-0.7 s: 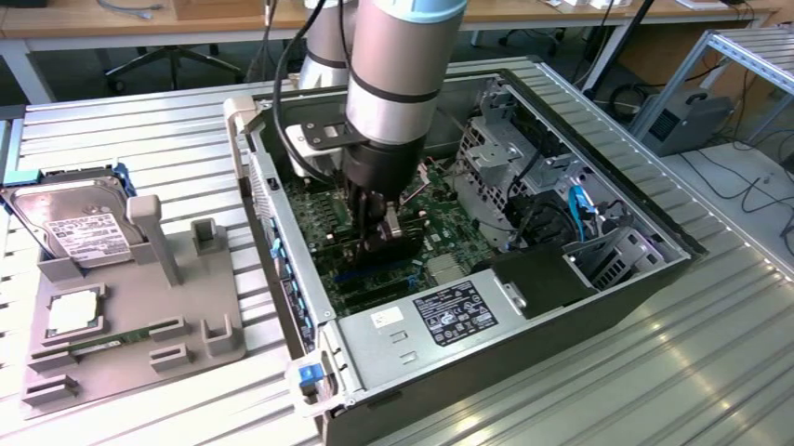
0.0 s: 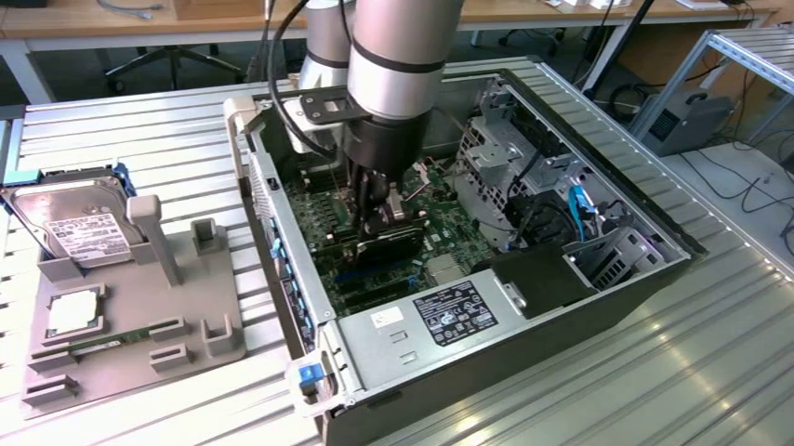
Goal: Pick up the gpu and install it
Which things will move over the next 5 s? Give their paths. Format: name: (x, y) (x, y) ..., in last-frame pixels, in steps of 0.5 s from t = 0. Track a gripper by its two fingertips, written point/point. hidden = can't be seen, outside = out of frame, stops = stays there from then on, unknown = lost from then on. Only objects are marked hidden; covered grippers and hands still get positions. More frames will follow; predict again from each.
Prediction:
gripper: (361, 225)/(368, 240) (380, 228)/(380, 228) (381, 228)/(382, 228) (363, 238)/(364, 238) (363, 238)/(363, 239) (360, 239)/(360, 240) (359, 241)/(359, 241) (356, 243)/(356, 243) (356, 243)/(356, 244) (356, 243)/(357, 244) (358, 237)/(358, 237)

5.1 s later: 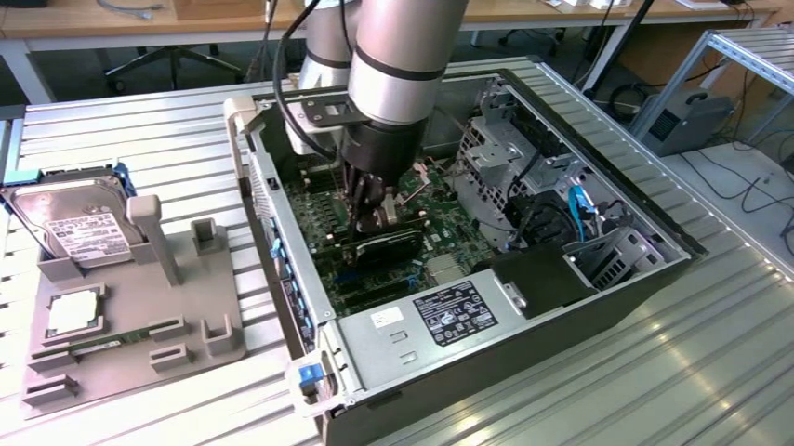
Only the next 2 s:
gripper: (358, 236)/(358, 236) (371, 232)/(371, 233) (386, 228)/(386, 228) (396, 225)/(396, 226) (397, 225)/(397, 226)

